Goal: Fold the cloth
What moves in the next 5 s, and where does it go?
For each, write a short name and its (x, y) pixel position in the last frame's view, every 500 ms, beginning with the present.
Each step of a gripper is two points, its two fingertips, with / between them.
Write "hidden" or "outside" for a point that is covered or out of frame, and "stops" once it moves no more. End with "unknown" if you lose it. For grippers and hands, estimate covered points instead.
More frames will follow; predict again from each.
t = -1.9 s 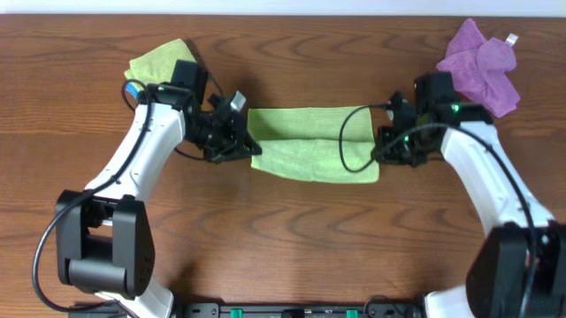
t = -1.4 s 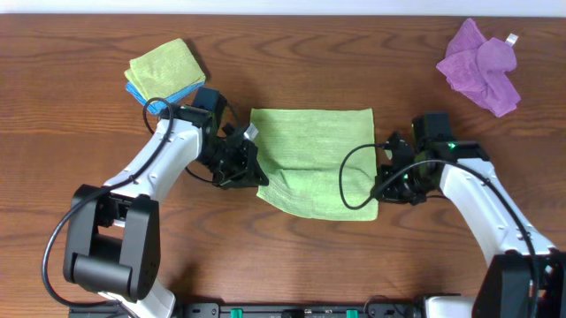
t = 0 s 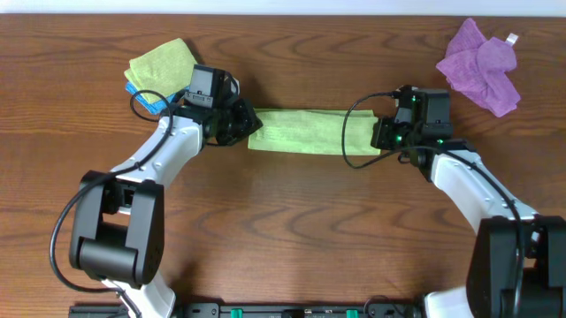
robot's left gripper: (260, 124)/(260, 123) (259, 112)/(259, 112) (258, 118)/(259, 118) (251, 120)/(257, 116) (228, 115)/(242, 104) (240, 92)/(241, 91) (256, 105)/(257, 104) (268, 118)/(269, 118) (267, 121)/(268, 121) stops
robot's right gripper: (375, 126)/(375, 126) (374, 120)/(374, 120) (371, 117)/(371, 117) (367, 116)/(376, 117) (360, 112)/(384, 117) (372, 100)/(404, 117) (369, 117)/(392, 141) (366, 128)/(385, 154) (359, 130)/(378, 156) (352, 118)/(364, 135) (356, 117)/(356, 117)

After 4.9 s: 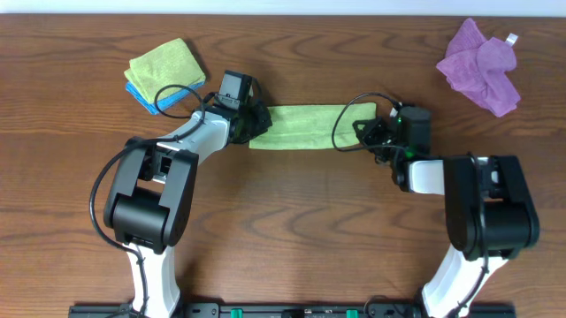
green cloth: (313, 126) (315, 117) (300, 119) (289, 121) (286, 122) (282, 123) (279, 124) (274, 125) stops
robot's left gripper: (267, 124)/(267, 124) (267, 123)/(268, 123) (268, 121)/(268, 121) (268, 122)/(269, 122) (251, 114)/(252, 114) (239, 114)/(239, 114) (225, 109)/(226, 108) (216, 106)/(216, 106) (215, 105)/(215, 105) (194, 108)/(215, 93) (203, 122)/(229, 100)
robot's right gripper: (355, 123)/(355, 123) (353, 104)/(353, 104) (311, 99)/(311, 99) (288, 102)/(288, 102) (287, 109)/(287, 109) (274, 112)/(274, 112) (265, 116)/(271, 115) (246, 127)/(259, 125) (238, 118)/(256, 115) (281, 100)/(312, 102) (352, 112)/(389, 110)

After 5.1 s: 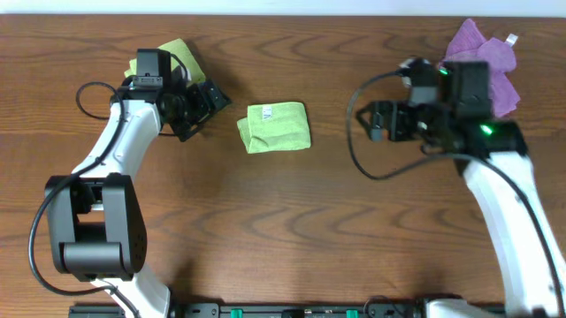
green cloth: (275, 127) (275, 127) (275, 127) (275, 127) (278, 125) (283, 122) (286, 120) (288, 119) (285, 102) (256, 46) (212, 24)
robot's left gripper: (204, 123)/(231, 102) (225, 129)/(251, 107) (231, 148)/(254, 123) (240, 154)/(258, 128) (249, 153)/(266, 129) (261, 139)/(265, 132) (260, 138)/(269, 127) (273, 131)/(278, 126) (283, 111)/(284, 111) (245, 26)/(245, 26) (196, 17)/(197, 17)
robot's right gripper: (363, 116)/(402, 114) (395, 185)/(436, 188) (393, 205)/(432, 211) stops

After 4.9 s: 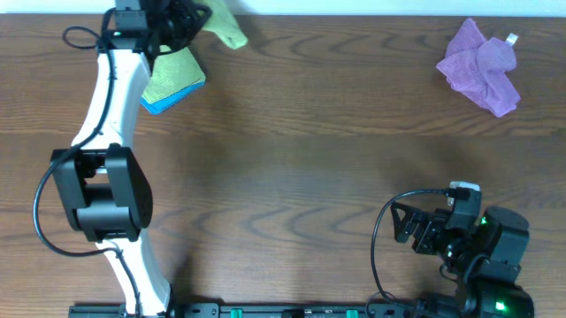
green cloth: (219, 20) (193, 34) (180, 40) (172, 48) (174, 61) (170, 65) (167, 67) stops
robot's left gripper: (206, 13)/(206, 13) (181, 35)/(182, 34) (175, 36)/(175, 36) (159, 49)/(160, 49) (164, 71)/(164, 70) (144, 82)/(156, 73) (124, 93)/(141, 78) (112, 81)/(135, 63) (103, 78)/(135, 55) (122, 81)/(164, 67) (108, 105)/(158, 95)

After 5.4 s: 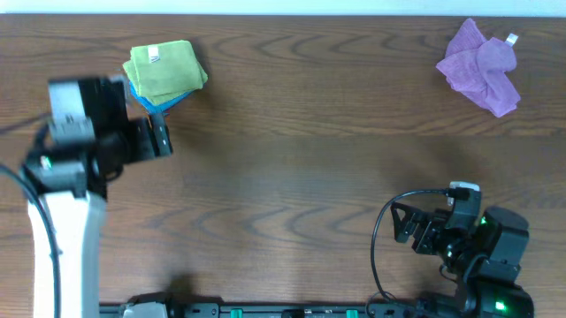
robot's left gripper: (119, 139)/(167, 131) (136, 202)/(181, 197) (142, 223)/(187, 223) (141, 231)/(186, 234) (134, 235)/(180, 233) (129, 237)/(175, 232) stops

